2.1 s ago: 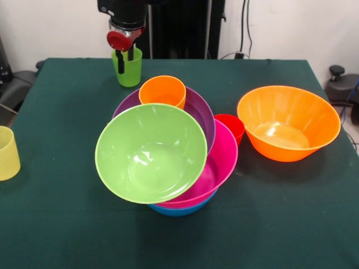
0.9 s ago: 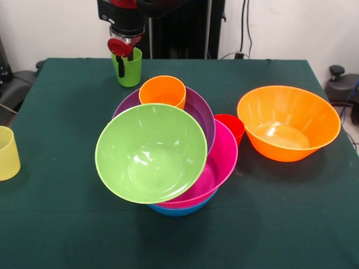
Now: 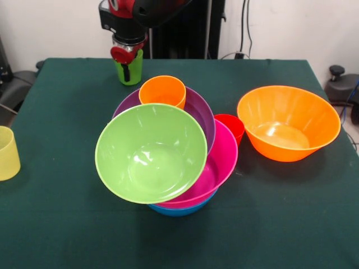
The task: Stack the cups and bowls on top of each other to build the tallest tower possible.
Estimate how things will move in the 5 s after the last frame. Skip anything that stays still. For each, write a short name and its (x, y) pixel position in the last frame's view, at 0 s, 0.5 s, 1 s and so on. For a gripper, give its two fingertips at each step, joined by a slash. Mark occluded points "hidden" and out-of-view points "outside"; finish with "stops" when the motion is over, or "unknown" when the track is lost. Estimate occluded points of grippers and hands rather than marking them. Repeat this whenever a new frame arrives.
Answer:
green cup: (128, 66) (136, 63) (137, 61) (131, 44) (134, 35) (146, 40) (151, 53) (150, 64) (144, 69) (140, 67) (147, 61)
orange cup: (163, 98) (163, 98) (163, 98) (163, 98) (163, 98) (163, 98) (172, 101) (182, 106) (190, 108) stops
green bowl: (151, 153) (151, 153) (151, 153) (151, 153) (151, 153) (151, 153) (158, 155) (164, 156) stops
robot gripper: (127, 81)/(135, 67) (129, 78)/(132, 71) (131, 76)/(134, 68) (126, 60)/(128, 54) (131, 51)/(133, 46) (147, 58)/(148, 52) (155, 72)/(154, 65) (156, 83)/(155, 75) (151, 89)/(149, 81) (148, 89)/(146, 81) (156, 83)/(154, 75)

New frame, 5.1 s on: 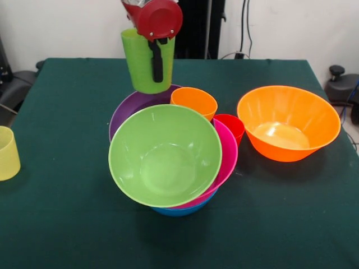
green cup: (149, 60) (170, 55) (193, 54) (202, 49) (196, 51) (186, 62) (182, 73) (185, 71) (187, 66) (186, 64) (183, 63)
robot gripper: (158, 82)/(156, 74) (179, 77)/(177, 69) (204, 77)/(200, 69) (212, 71)/(208, 64) (204, 74)/(201, 67) (191, 86)/(189, 79) (186, 97)/(184, 89) (189, 94)/(187, 87) (190, 89)/(189, 82) (189, 87)/(187, 80) (185, 86)/(184, 79)

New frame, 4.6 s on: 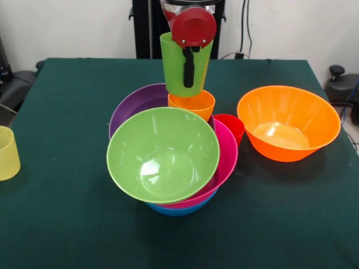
green cup: (186, 64) (182, 63) (190, 69) (194, 90) (202, 108) stops
orange cup: (191, 110) (191, 110) (191, 110) (190, 110) (192, 118) stops
green bowl: (163, 155) (163, 155) (163, 155) (163, 155) (170, 155) stops
purple plate: (162, 129) (162, 129) (162, 129) (162, 129) (151, 127) stops
robot gripper: (188, 87)/(187, 80) (185, 86)/(183, 78) (192, 91)/(191, 83) (200, 101)/(197, 88) (200, 102)/(197, 89) (200, 84)/(197, 72) (243, 10)/(240, 3) outside (259, 25)/(253, 16) (256, 41)/(251, 31) (263, 52)/(258, 43)

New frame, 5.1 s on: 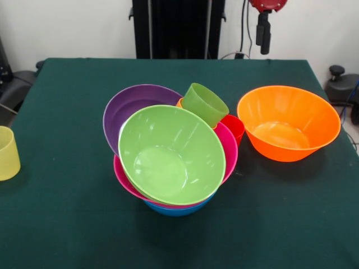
robot gripper: (265, 54)/(259, 45) (263, 67)/(258, 59) (258, 78)/(254, 69) (257, 84)/(253, 76) (264, 88)/(257, 81) (270, 87)/(261, 81) (270, 88)/(261, 82) (264, 92)/(255, 86) (258, 102)/(251, 95) (257, 110)/(250, 103) (263, 113)/(254, 106)

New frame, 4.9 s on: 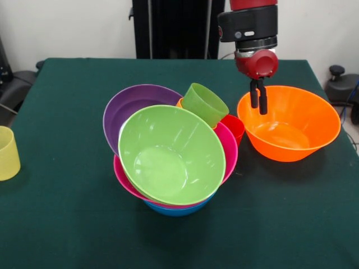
robot gripper: (264, 114)/(255, 108) (261, 109)/(250, 102) (259, 104)/(246, 97) (251, 104)/(237, 95) (244, 105)/(231, 95) (247, 107)/(235, 97) (252, 109)/(240, 100) (252, 109)/(241, 101) (251, 112)/(240, 104) (255, 121)/(244, 112) (256, 126)/(246, 117)

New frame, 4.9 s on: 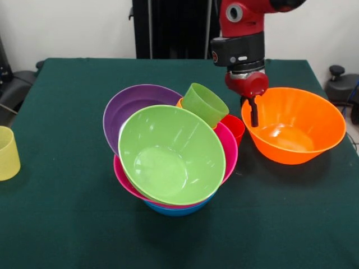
orange bowl: (293, 125) (297, 132) (289, 124) (294, 99) (306, 76) (314, 51) (286, 26) (236, 5) (197, 7) (178, 17) (164, 42)
red cup: (228, 133) (227, 132) (226, 131) (229, 125) (228, 122) stops
robot gripper: (255, 126)/(244, 117) (261, 125)/(254, 119) (262, 111)/(257, 107) (270, 86)/(265, 82) (282, 63)/(277, 60) (290, 39)/(285, 36) outside outside outside (144, 5)/(141, 1) (141, 24)/(137, 20)

